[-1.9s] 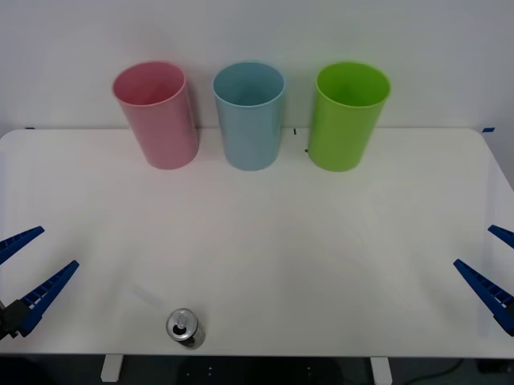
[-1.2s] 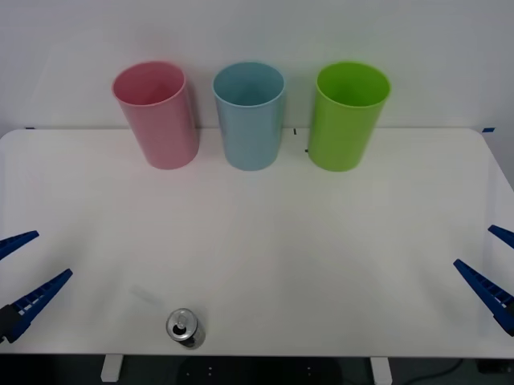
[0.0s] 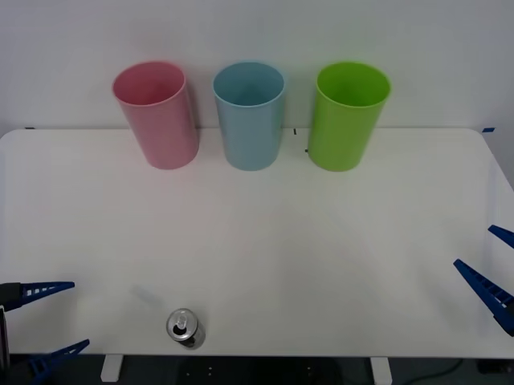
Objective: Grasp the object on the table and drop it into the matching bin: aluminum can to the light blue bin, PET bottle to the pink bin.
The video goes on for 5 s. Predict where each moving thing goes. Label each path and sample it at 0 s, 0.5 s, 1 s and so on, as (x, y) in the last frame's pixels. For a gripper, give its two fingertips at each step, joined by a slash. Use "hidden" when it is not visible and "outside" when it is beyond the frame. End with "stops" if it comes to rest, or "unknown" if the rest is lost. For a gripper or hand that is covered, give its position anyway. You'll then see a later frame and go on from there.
black aluminum can: (186, 328) (186, 328) (186, 328) (186, 328) (186, 328) (186, 328) (186, 328) (184, 326) (169, 318) (154, 311) (134, 276)
robot's left gripper: (85, 340)/(71, 287) (110, 365)/(100, 306) (141, 370)/(128, 313) (164, 366)/(149, 313) (186, 359)/(168, 307) (202, 355)/(183, 304) (206, 352)/(187, 301) (203, 335)/(195, 314) (196, 321)/(194, 317) (172, 310)/(171, 306) (153, 272)/(151, 270)

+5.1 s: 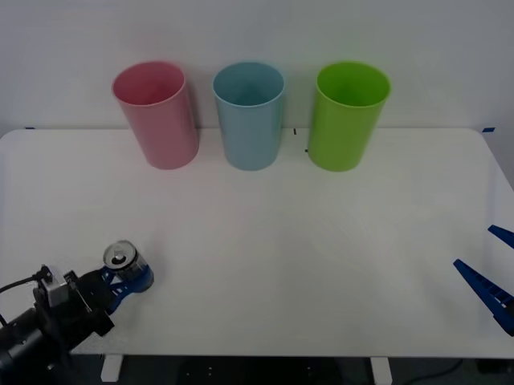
black aluminum can: (128, 266) (113, 230) (135, 184) (150, 138) (177, 95) (209, 56) (228, 37) (245, 19) (249, 29) (247, 100) hidden
robot's left gripper: (146, 262)/(144, 260) (130, 225)/(128, 223) (151, 178)/(149, 177) (164, 132)/(161, 130) (192, 86)/(189, 85) (222, 50)/(219, 49) (236, 30)/(233, 29) (254, 20)/(251, 20) (257, 19)/(253, 19) (271, 20)/(235, 16) (280, 22)/(234, 18)

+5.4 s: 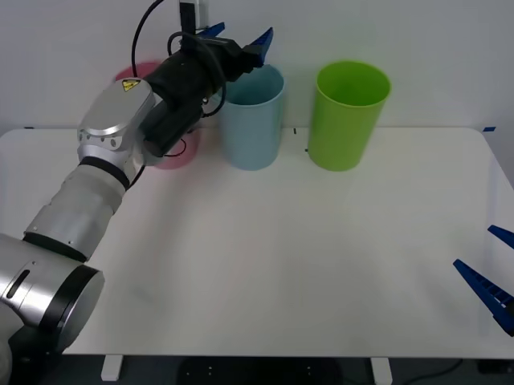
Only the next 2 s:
robot's left gripper: (269, 31)/(225, 26) (234, 57)/(193, 50) (180, 100)/(141, 86) (111, 160)/(75, 133) (67, 200)/(31, 168)

